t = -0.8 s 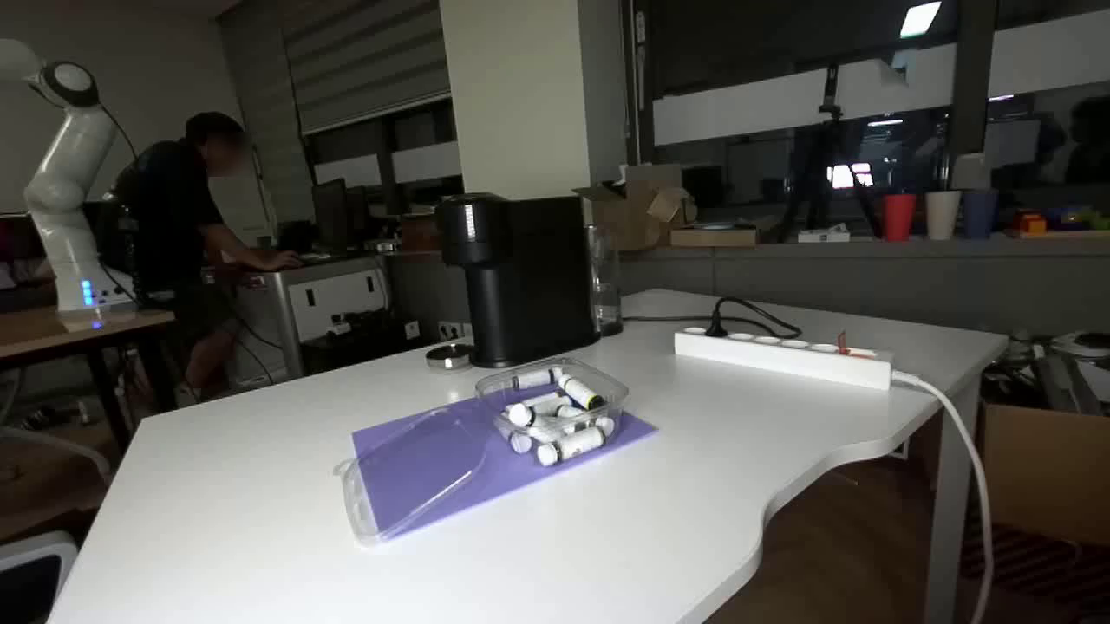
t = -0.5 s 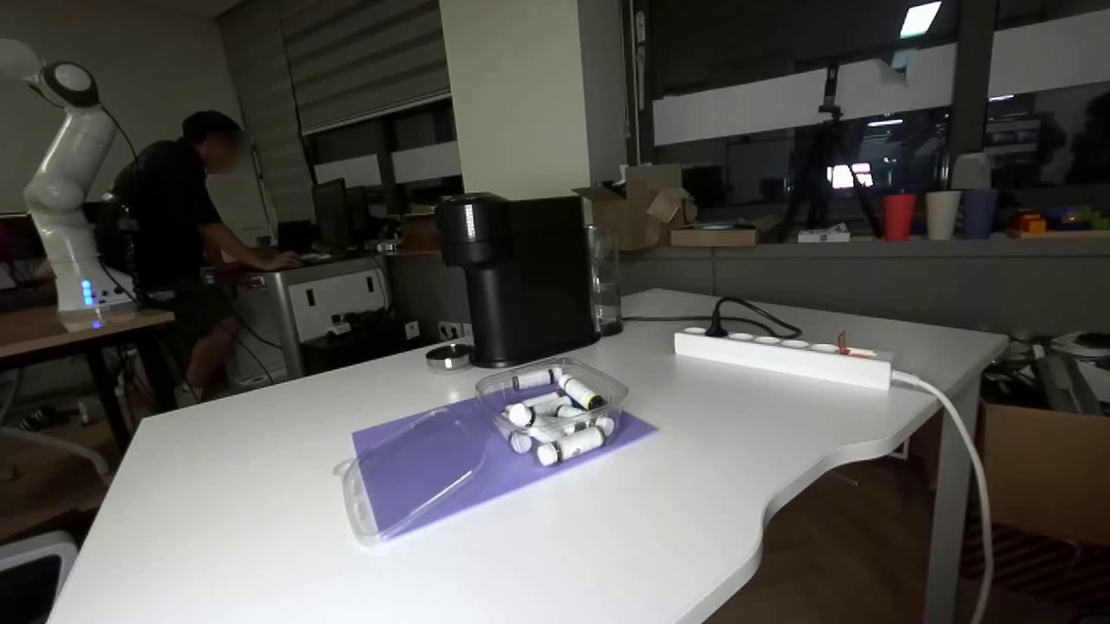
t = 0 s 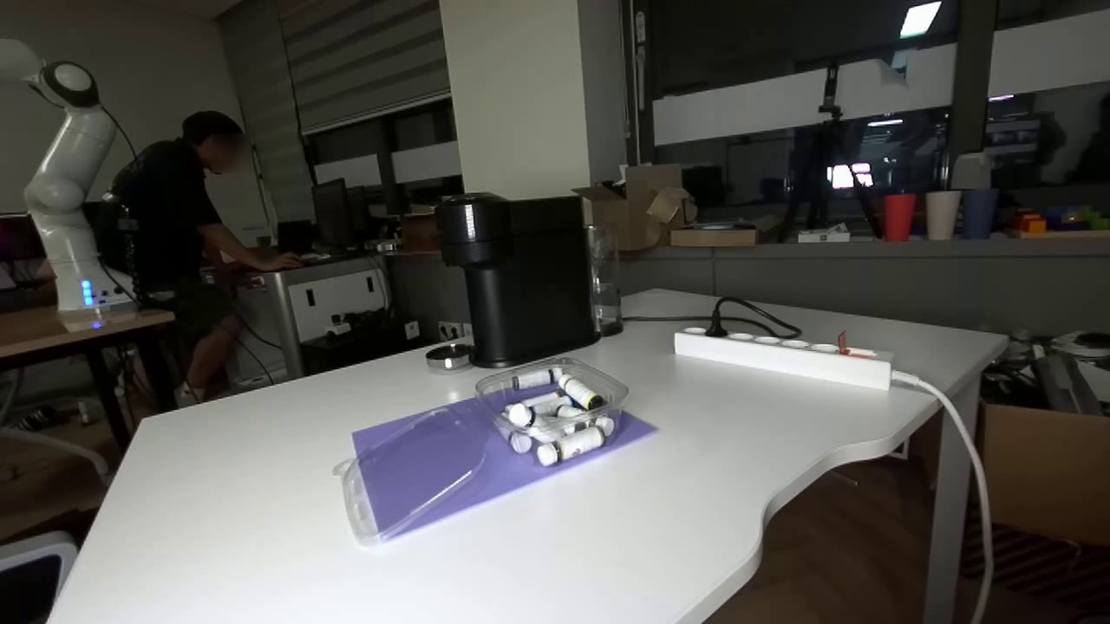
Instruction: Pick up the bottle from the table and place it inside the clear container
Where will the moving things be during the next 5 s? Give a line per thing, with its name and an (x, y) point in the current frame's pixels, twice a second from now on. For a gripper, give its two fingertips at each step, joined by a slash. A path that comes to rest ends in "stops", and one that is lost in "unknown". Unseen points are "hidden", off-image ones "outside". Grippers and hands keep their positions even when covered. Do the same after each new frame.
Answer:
black robot gripper: outside outside (636, 158)/(683, 147) (604, 175)/(645, 166) (604, 175)/(645, 166) (583, 222)/(612, 212) (563, 268)/(580, 257) (545, 312)/(549, 300) (544, 347)/(537, 336) (548, 372)/(539, 361) (547, 380)/(540, 371)

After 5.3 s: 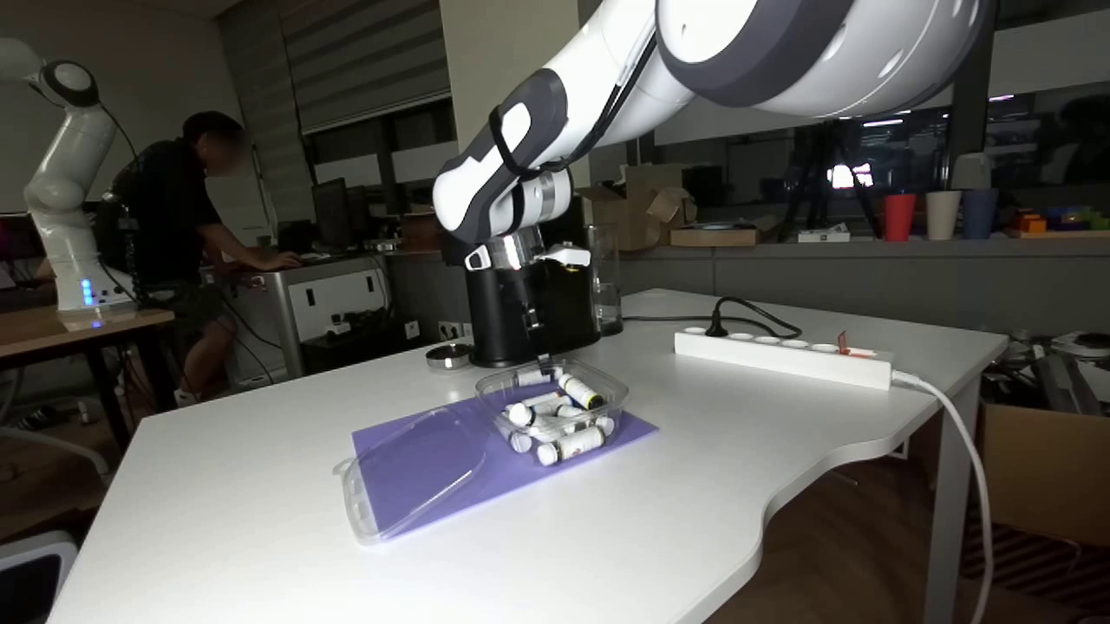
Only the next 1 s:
small white bottle with purple band: (539, 376) (537, 337) (510, 300)
black robot gripper: (546, 378)/(541, 371) (543, 339)/(538, 332) (519, 300)/(513, 295)

